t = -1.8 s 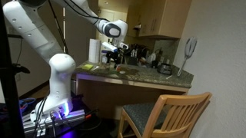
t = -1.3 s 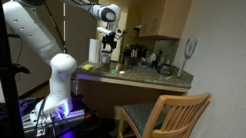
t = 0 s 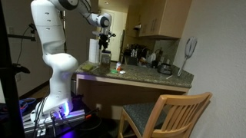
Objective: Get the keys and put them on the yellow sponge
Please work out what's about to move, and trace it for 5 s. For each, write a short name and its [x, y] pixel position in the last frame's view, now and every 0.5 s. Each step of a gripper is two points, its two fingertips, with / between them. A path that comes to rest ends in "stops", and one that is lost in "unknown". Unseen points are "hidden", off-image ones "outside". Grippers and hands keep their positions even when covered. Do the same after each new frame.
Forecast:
small metal keys: [115, 68] [115, 68] [115, 68] [115, 68] [115, 68] [115, 68] [115, 68] [115, 68] [117, 65] [116, 58] [109, 49]
gripper: [104, 52]/[100, 49] [107, 55]/[106, 52] [110, 58]/[111, 56] [113, 65]/[116, 63] [114, 66]/[118, 64] [114, 68]/[118, 66] [115, 69]/[119, 67] [116, 69]/[118, 68] [117, 67]/[118, 67] [118, 57]/[119, 56] [111, 47]/[111, 47]

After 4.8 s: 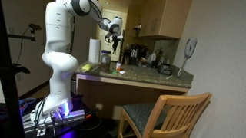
small metal keys: [114, 53] [102, 46] [91, 42] [91, 42] [93, 42] [105, 45] [105, 48] [94, 53] [89, 56] [88, 58] [87, 59]
gripper: [115, 51]/[115, 50] [102, 43]/[102, 42] [93, 38]/[93, 38] [91, 39]/[91, 38] [94, 40]/[94, 40] [110, 43]/[109, 42] [105, 46]/[104, 45] [92, 53]/[91, 52] [92, 53]/[91, 52] [89, 55]/[88, 54] [89, 56]/[88, 55]

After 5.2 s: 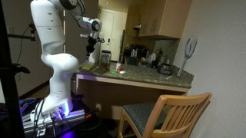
small metal keys: [87, 59] [87, 61] [87, 63] stops
gripper: [89, 56]/[88, 56] [88, 56]/[87, 56] [86, 55]/[85, 54] [95, 52]/[94, 52] [96, 40]/[95, 40] [94, 50]/[93, 49] [91, 58]/[90, 58] [90, 59]/[89, 58] [87, 63]/[86, 62] [87, 63]/[86, 62] [88, 66]/[87, 65]

